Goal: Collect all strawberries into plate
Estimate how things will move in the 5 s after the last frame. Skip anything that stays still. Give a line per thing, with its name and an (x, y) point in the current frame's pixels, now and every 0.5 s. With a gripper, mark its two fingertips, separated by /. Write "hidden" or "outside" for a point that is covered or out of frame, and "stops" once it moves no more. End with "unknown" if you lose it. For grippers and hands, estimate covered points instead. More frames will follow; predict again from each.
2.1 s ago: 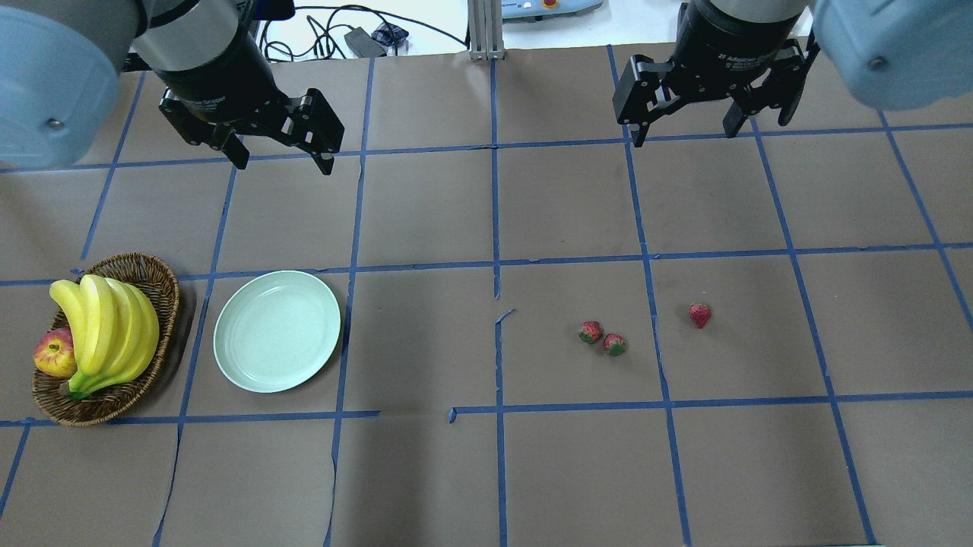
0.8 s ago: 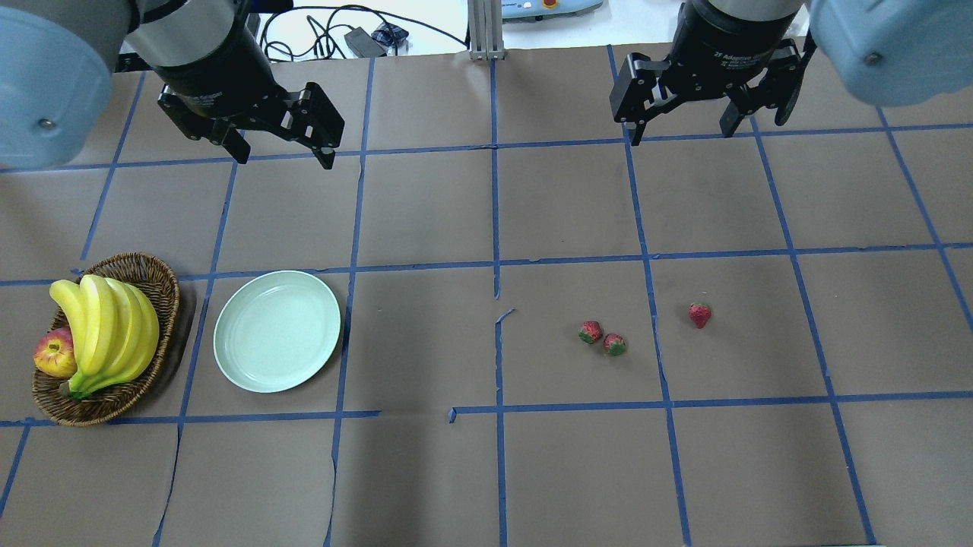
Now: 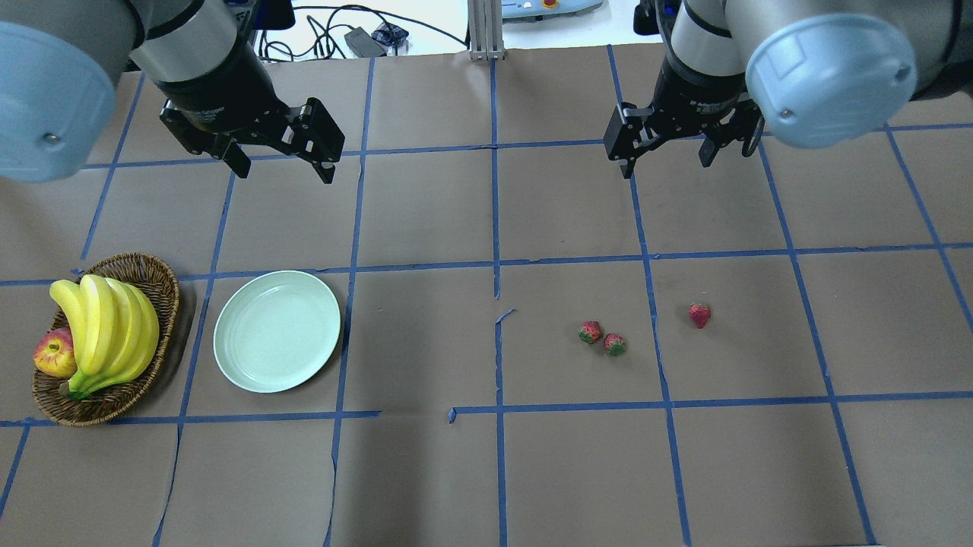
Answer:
red strawberry: (699, 315) (699, 315) (699, 315) (699, 315) (678, 313) (629, 308) (580, 303) (537, 308) (503, 323) stops
robot's left gripper: (250, 172)/(328, 176) (256, 187)/(332, 191) (261, 196)/(336, 200) stops
robot's right gripper: (629, 171)/(702, 161) (653, 241)/(712, 229) (660, 292)/(714, 281) (671, 296)/(727, 297) (672, 313)/(720, 315) (684, 313)/(706, 314) (613, 287)/(632, 288) (508, 318)/(527, 318) (473, 327)/(501, 327) (446, 327)/(502, 328) (487, 312)/(543, 312)

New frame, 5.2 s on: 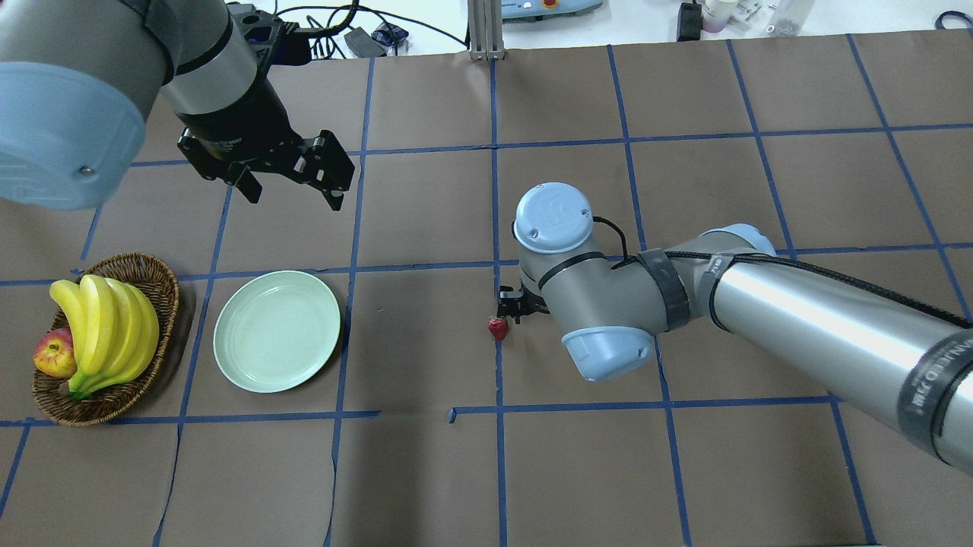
red strawberry: hidden hidden hidden (569, 315) (500, 293) (453, 312) (445, 318) (447, 322) stops
robot's right gripper: (521, 316)/(576, 313) (556, 328)/(609, 324) (569, 335)/(599, 331) (560, 317)/(580, 315) (489, 295)/(510, 295) (442, 314)/(463, 315) (435, 321)/(460, 323) (446, 310)/(501, 312) (546, 313)/(603, 312) (581, 350)/(638, 346) (601, 354)/(629, 351)

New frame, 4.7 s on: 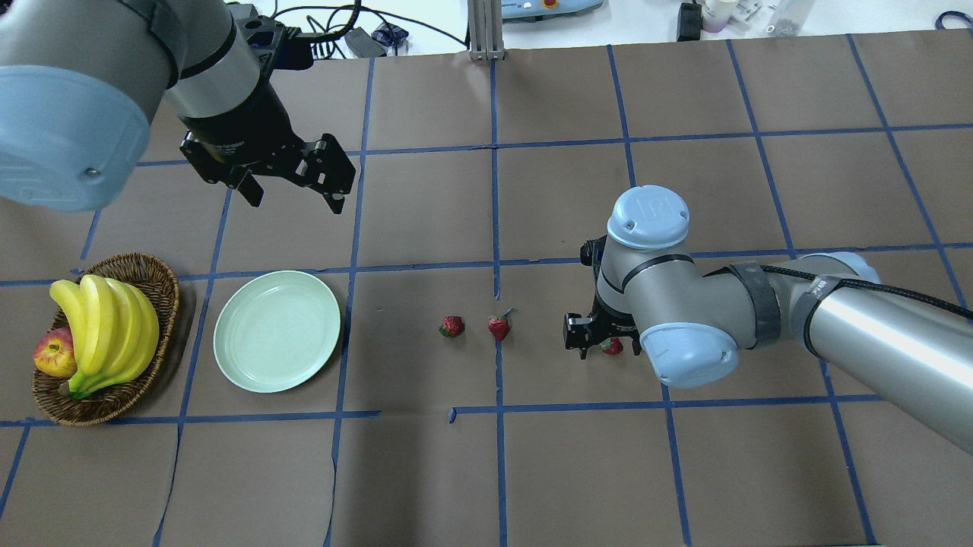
red strawberry: (611, 345) (615, 341) hidden hidden hidden (406, 319) (407, 334) stops
robot's right gripper: (584, 352)/(637, 349) (607, 350)/(627, 348) (581, 301)/(598, 300) (467, 303)/(485, 303) (400, 320)/(417, 321) (389, 322)/(424, 325) (459, 288)/(516, 292) (617, 242)/(679, 228) (647, 191)/(720, 176) (656, 148)/(737, 137) (673, 132)/(754, 120)

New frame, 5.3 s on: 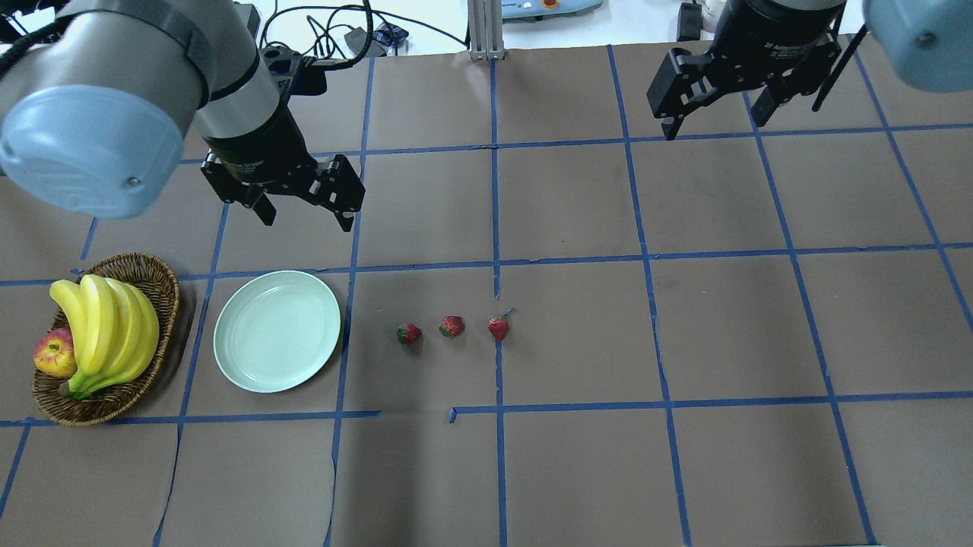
red strawberry: (407, 334) (407, 334) (407, 334) (406, 333) (403, 332) (396, 329) (324, 303) (294, 319) hidden hidden hidden
robot's left gripper: (276, 220)/(347, 224) (328, 282)/(388, 282) (363, 316)/(418, 315) (372, 327)/(426, 325) (376, 332)/(426, 330) (388, 328)/(408, 327) (318, 302)/(340, 303) (281, 326)/(322, 329) (335, 304)/(392, 302) (409, 307)/(462, 299) (430, 327)/(476, 319)

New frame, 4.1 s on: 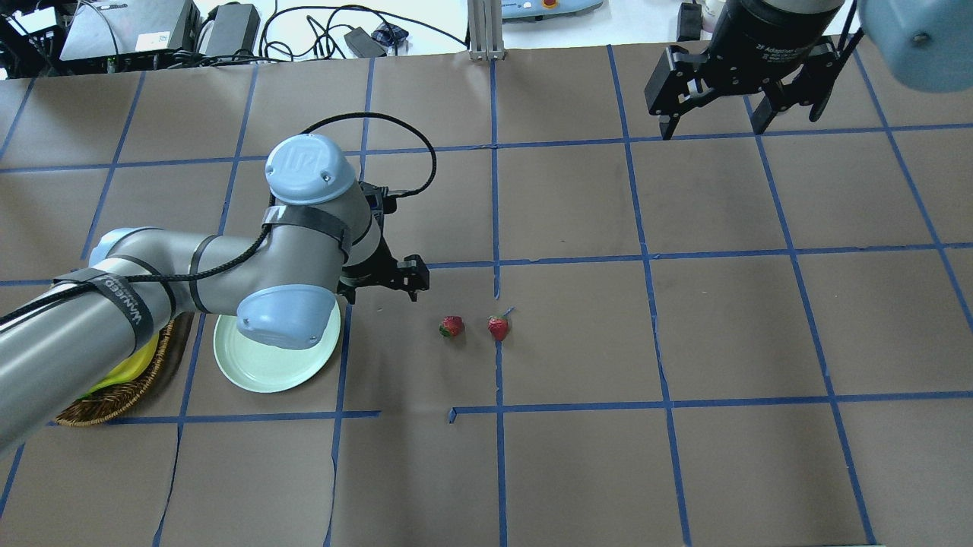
red strawberry: (452, 327) (451, 322) (449, 317) (448, 312) (355, 301) (307, 323) hidden (310, 331) hidden hidden (310, 331)
robot's left gripper: (354, 299)/(411, 296) (416, 312)/(468, 304) (434, 328)/(472, 322) (438, 314)/(457, 312) (346, 302)/(366, 302) (289, 322)/(311, 323) (327, 307)/(382, 307) (433, 306)/(486, 304) (468, 336)/(515, 335) (485, 339)/(507, 338) (473, 317)/(485, 318)

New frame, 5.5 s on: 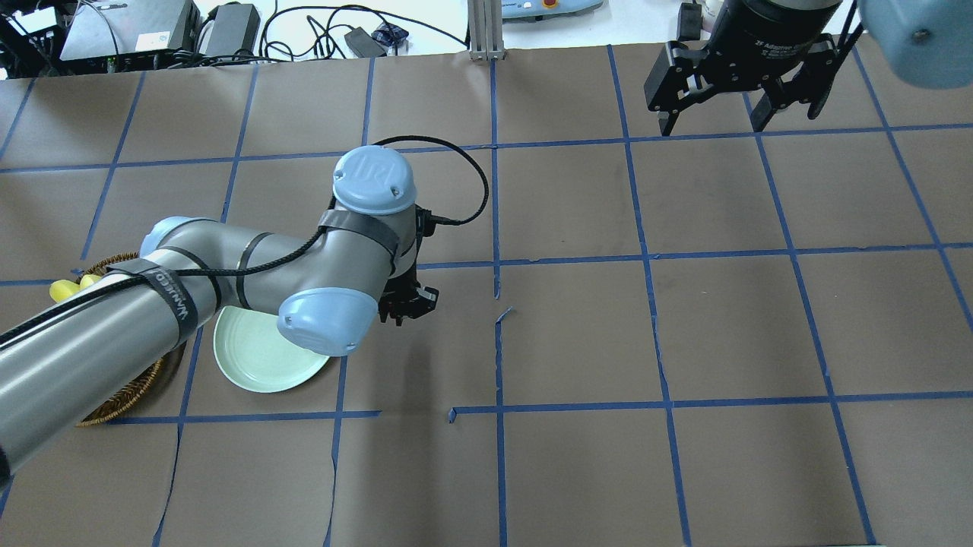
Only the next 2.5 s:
robot's left gripper: (389, 317)/(401, 320) (281, 349)/(293, 353) (256, 354)/(282, 359) (269, 258)/(330, 262) (251, 155)/(323, 160) (236, 151)/(312, 157)

